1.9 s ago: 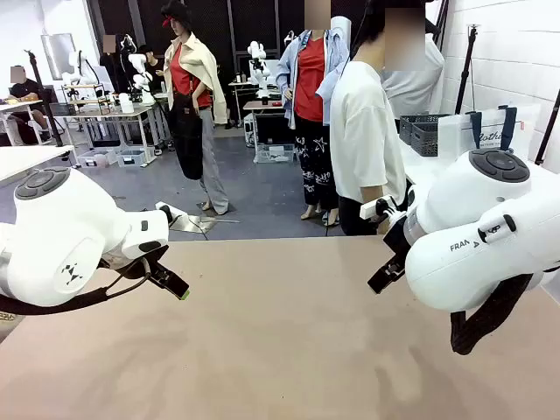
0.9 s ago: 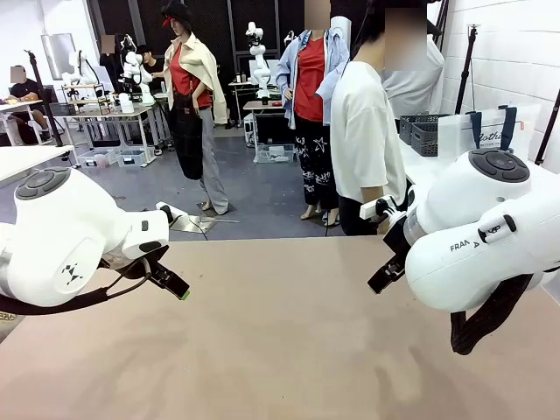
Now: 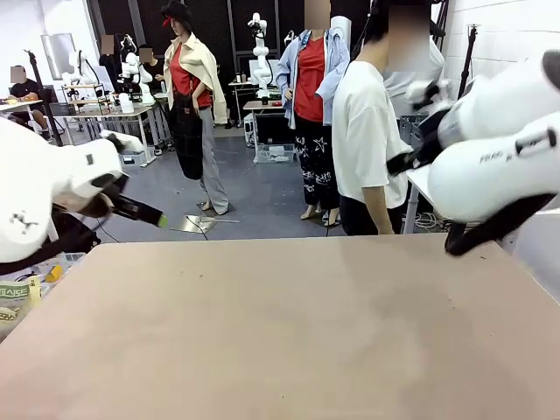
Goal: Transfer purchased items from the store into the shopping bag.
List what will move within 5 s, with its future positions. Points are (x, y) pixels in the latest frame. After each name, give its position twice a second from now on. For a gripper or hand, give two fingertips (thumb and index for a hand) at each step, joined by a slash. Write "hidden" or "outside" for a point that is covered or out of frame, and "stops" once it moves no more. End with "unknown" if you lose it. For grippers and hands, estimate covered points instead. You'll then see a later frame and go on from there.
white shopping bag with navy handles: hidden (487, 143) (487, 143) (487, 143) (485, 141) (475, 141) (434, 146) (393, 152) (352, 159) (309, 173) (297, 183)
hand on the left: outside outside outside (430, 172)/(434, 180) (444, 152)/(454, 158) (434, 152)/(446, 159) (393, 155)/(403, 163) (352, 158)/(360, 167) (312, 161)/(319, 171) (282, 164)/(286, 173) outside
hand on the right: outside outside outside outside outside outside outside outside (359, 219)/(364, 225) (358, 230)/(364, 236) (367, 238)/(373, 244)
robot's left gripper: (162, 223)/(130, 212) (88, 208)/(50, 201) (58, 219)/(16, 220) stops
robot's right gripper: (433, 161)/(394, 169) (532, 135)/(485, 132) outside/(531, 144) stops

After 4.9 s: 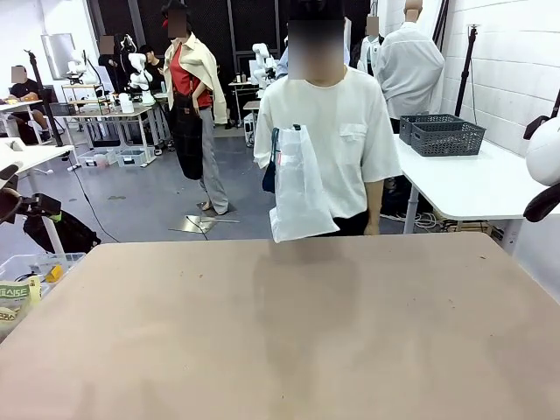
white shopping bag with navy handles: (300, 184) (286, 182) (285, 218) (285, 254) (284, 261) stops
hand on the left: outside outside outside (273, 207)/(270, 219) outside outside outside outside outside outside (409, 156)/(413, 165)
hand on the right: (367, 238)/(373, 244) outside outside outside outside outside outside (357, 236)/(362, 243) (358, 230)/(362, 236) outside outside
robot's left gripper: (57, 218)/(14, 219) (57, 218)/(14, 219) (57, 218)/(14, 219) (57, 218)/(14, 219) (96, 199)/(58, 198) (176, 156)/(143, 154) (234, 147)/(202, 147) (234, 155)/(202, 154) (272, 167)/(241, 167) (287, 181)/(256, 179) (286, 188)/(256, 186)
robot's right gripper: outside/(535, 144) outside/(535, 144) outside/(535, 144) outside/(535, 144) (557, 138)/(510, 128) (467, 113)/(425, 101) (432, 120)/(390, 107) (423, 126)/(381, 114) (377, 150)/(332, 143) (341, 178)/(297, 175) (328, 199)/(283, 194)

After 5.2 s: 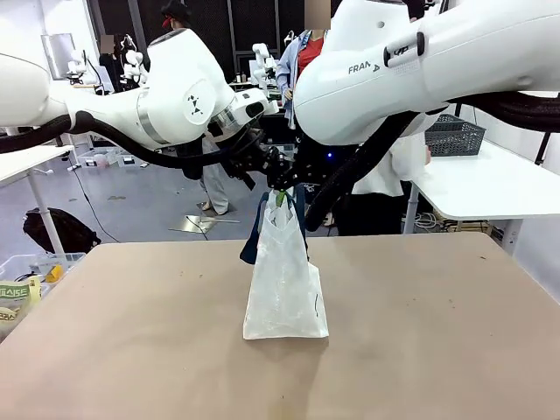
white shopping bag with navy handles: (284, 261) (284, 261) (283, 260) (280, 256) (272, 234) (261, 227) (256, 240) (254, 247) stops
dark gray plastic basket: (447, 138) (447, 138) (447, 138) (447, 140) (440, 144) (440, 143) hidden (424, 143) (419, 153) (410, 174) (402, 199)
hand on the left: (426, 149)/(430, 157) outside (452, 128)/(465, 133) (443, 129)/(461, 139) (430, 139)/(447, 148) (429, 145)/(445, 153) outside outside outside outside outside
robot's left gripper: (286, 189)/(256, 187) (286, 194)/(261, 193) (279, 196)/(268, 196) (269, 194)/(268, 194) (228, 182)/(228, 182) (195, 185)/(195, 185) (204, 186)/(204, 186) (212, 194)/(211, 194) stops
robot's right gripper: (324, 206)/(280, 201) (315, 214)/(281, 210) (302, 218)/(290, 216) (302, 213)/(301, 213) (320, 196)/(319, 196) (330, 199)/(329, 198) (309, 209)/(308, 209) (304, 214)/(303, 215) stops

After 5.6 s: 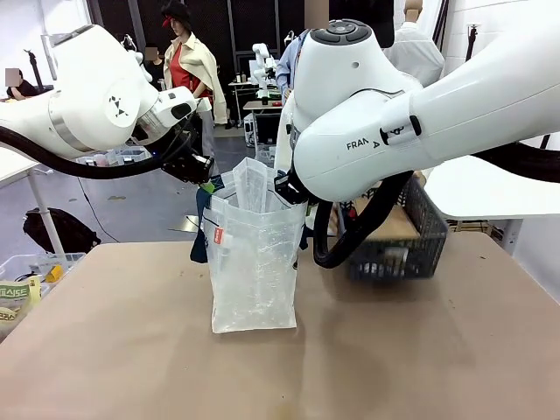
dark gray plastic basket: (391, 229) (393, 264) (394, 270) stops
brown spiral notebook: (386, 222) (389, 261) (389, 266) (389, 266) (389, 266) (389, 266) (389, 266) (396, 249) (405, 228) hidden (274, 160)
hand on the left: (340, 207)/(338, 228) (336, 237)/(335, 259) (335, 249)/(335, 272) (335, 249)/(335, 272) (335, 249)/(335, 271) (338, 230)/(332, 242) (371, 242)/(355, 266) (389, 233)/(375, 257) (402, 216)/(392, 235) outside (289, 147)/(275, 152)
hand on the right: (417, 177)/(425, 187) (415, 208)/(423, 217) (416, 216)/(424, 223) (416, 216)/(424, 223) (416, 216)/(424, 223) (415, 215)/(424, 223) (415, 216)/(424, 227) stops

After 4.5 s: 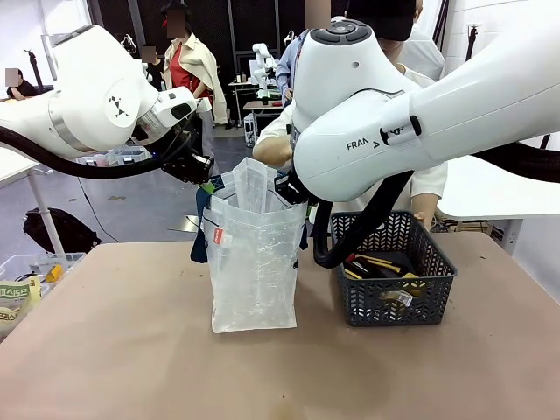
brown spiral notebook: hidden (274, 160) (273, 171) hidden hidden hidden hidden hidden hidden hidden hidden
hand on the left: outside (289, 147)/(275, 152) (291, 157)/(277, 166) outside outside (377, 267)/(366, 280) (380, 264)/(368, 279) outside outside outside (373, 233)/(353, 236)

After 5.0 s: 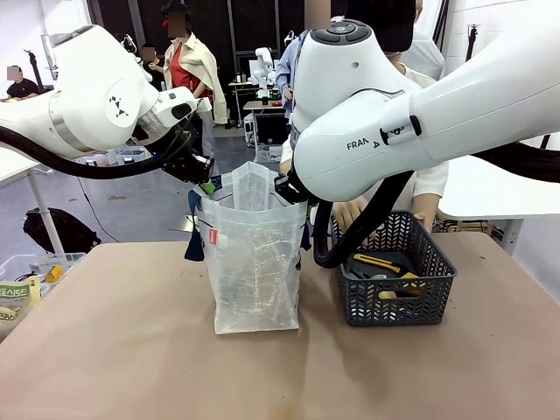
yellow tape measure: (410, 283) (410, 283) (408, 283) (388, 252) (363, 212) (307, 176) (263, 188) (238, 265) (228, 305) stops
black and red tool: (382, 279) (382, 279) (383, 281) hidden hidden (270, 132) (261, 159) (255, 258) (255, 313) stops
hand on the left: (373, 233)/(353, 236) (388, 267)/(376, 276) (387, 277)/(380, 290) outside outside (263, 133)/(252, 143) (258, 152)/(245, 161) (265, 179)/(247, 189) (311, 215)/(293, 223) (375, 259)/(361, 263) (381, 261)/(370, 265)

